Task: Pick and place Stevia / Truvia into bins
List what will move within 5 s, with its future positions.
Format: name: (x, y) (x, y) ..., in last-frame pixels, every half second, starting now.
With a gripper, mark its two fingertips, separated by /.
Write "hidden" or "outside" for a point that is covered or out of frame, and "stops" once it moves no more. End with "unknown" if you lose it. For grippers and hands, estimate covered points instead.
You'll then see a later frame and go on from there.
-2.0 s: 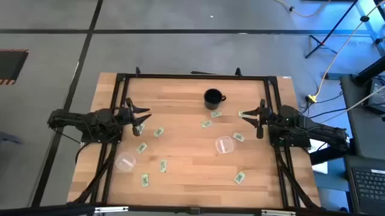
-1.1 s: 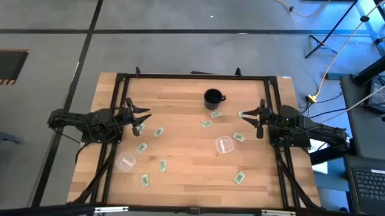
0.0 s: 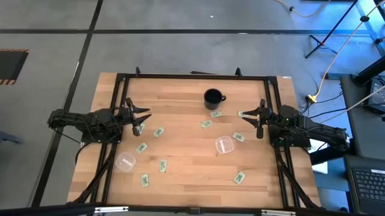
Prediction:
robot's right gripper: (242, 118)/(243, 113) (242, 118)/(243, 113) (242, 118)/(243, 113) (242, 117)/(243, 113) (243, 116)/(243, 112) (241, 121)/(242, 117) (238, 130)/(239, 127) (236, 134)/(236, 130) stops

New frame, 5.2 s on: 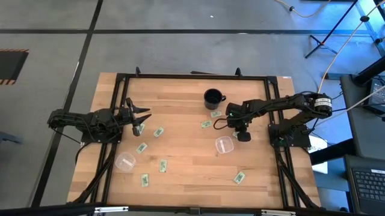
green sweetener packet: (238, 136) (237, 135) hidden (223, 147) stops
robot's right gripper: (236, 133)/(236, 133) (236, 131)/(236, 131) (229, 122)/(229, 122) (223, 142)/(223, 142) (224, 146)/(224, 146) (225, 147)/(225, 146) (227, 145)/(227, 140) (227, 151)/(226, 146) (226, 166)/(226, 160) (231, 187)/(233, 182) (235, 186)/(238, 181)

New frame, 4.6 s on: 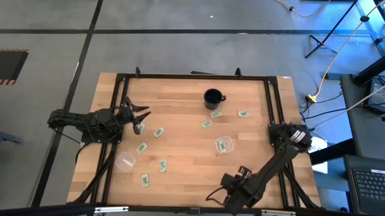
green sweetener packet: hidden hidden hidden (239, 178) (240, 176) (240, 175) (241, 176) hidden hidden hidden (232, 133)
robot's right gripper: (232, 189)/(234, 184) (235, 186)/(238, 181) (236, 185)/(239, 181) (236, 187)/(239, 182) (238, 183)/(241, 179) (238, 184)/(241, 180) (239, 183)/(241, 181) (241, 181)/(241, 181) (221, 174)/(221, 174) (215, 150)/(215, 150) (233, 134)/(233, 134)

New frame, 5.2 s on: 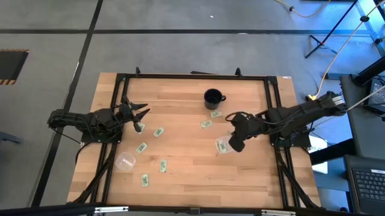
green sweetener packet: (232, 133) (228, 141) (226, 142) (225, 143) (224, 143) (224, 143) (224, 144) stops
robot's right gripper: (232, 135)/(232, 135) (227, 142)/(227, 142) (225, 145)/(225, 145) (225, 147)/(225, 147) (223, 147)/(223, 147) (224, 147)/(224, 147) (224, 147)/(224, 147) (224, 148)/(225, 146) (230, 136)/(232, 134) (239, 122)/(242, 120) (239, 117)/(242, 115)

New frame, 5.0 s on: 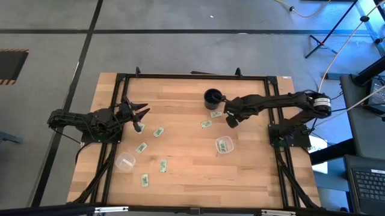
robot's right gripper: (239, 117)/(242, 115) (238, 116)/(240, 114) (239, 117)/(240, 116) (239, 117)/(239, 117) (237, 115)/(237, 115) (228, 122)/(228, 122) (225, 148)/(225, 148) (223, 148)/(223, 148) (223, 147)/(225, 144) (215, 135)/(215, 131) (213, 126)/(212, 122)

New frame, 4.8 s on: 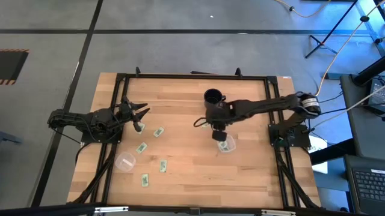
green sweetener packet: (206, 124) (206, 124) (206, 124) (206, 124) (206, 123) (205, 130) (221, 148) (221, 146) stops
robot's right gripper: (214, 126)/(215, 122) (211, 129)/(211, 126) (211, 127)/(211, 124) (211, 126)/(211, 123) (212, 125)/(212, 124) (213, 131)/(213, 131) (229, 144)/(229, 144) (229, 144)/(229, 144) (228, 145)/(228, 145) (228, 145)/(229, 143) (223, 127)/(224, 125)

